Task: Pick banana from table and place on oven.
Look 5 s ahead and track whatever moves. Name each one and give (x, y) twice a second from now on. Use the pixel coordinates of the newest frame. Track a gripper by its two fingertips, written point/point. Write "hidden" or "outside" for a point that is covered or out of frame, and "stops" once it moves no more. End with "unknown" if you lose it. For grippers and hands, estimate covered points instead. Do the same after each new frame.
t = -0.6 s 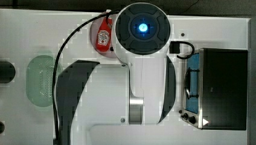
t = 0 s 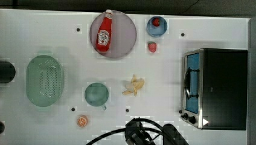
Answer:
peeled toy banana: (134, 86) (134, 86) (134, 86) (134, 86) hidden hidden (135, 77) (149, 77) (184, 85) hidden hidden
gripper: outside/(138, 124) (149, 106)/(133, 85) (142, 97)/(130, 83) (141, 90)/(130, 77) (140, 96)/(131, 86) (136, 86)/(132, 81) (138, 80)/(133, 75) (150, 87)/(144, 79) (181, 92)/(175, 83) (219, 100)/(213, 92) (230, 90)/(224, 83)

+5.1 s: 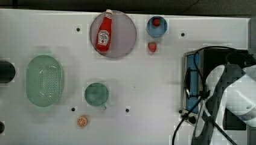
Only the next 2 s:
gripper: (227, 89)/(221, 82) (229, 89)/(213, 76) (240, 99)/(219, 84) (226, 106)/(198, 85) (143, 108)/(119, 89)

